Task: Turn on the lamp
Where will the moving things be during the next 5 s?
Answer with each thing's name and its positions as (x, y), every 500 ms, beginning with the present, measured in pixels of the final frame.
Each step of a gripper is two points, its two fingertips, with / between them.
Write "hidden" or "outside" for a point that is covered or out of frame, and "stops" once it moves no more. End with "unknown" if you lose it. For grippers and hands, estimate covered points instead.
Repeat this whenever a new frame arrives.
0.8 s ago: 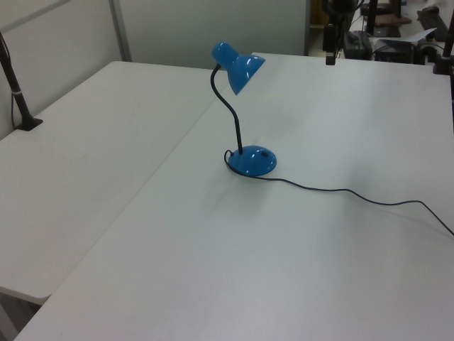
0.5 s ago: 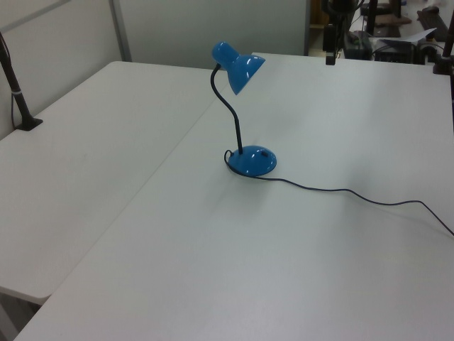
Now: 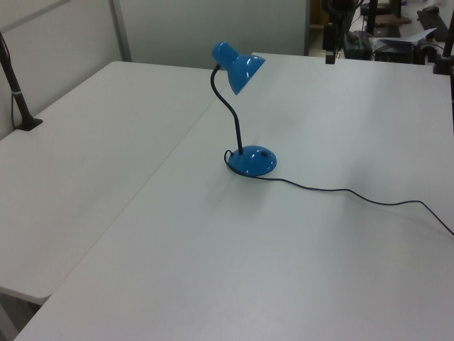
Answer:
gripper: (339, 47)/(331, 63) (338, 51)/(331, 64) (335, 60)/(333, 63) (334, 63)/(334, 63) (334, 64)/(333, 64) (329, 67)/(329, 67) (323, 76)/(323, 76) (313, 94)/(312, 94) (303, 115)/(303, 115) (285, 135)/(285, 135) (268, 147)/(267, 147)

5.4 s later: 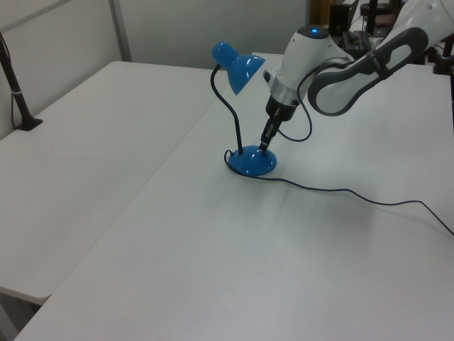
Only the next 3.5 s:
gripper: (263, 149)/(263, 149) (264, 152)/(264, 152) (261, 151)/(261, 151) (263, 150)/(263, 151) (289, 136)/(289, 136) (315, 101)/(315, 101) (324, 73)/(322, 76) (331, 56)/(322, 70)

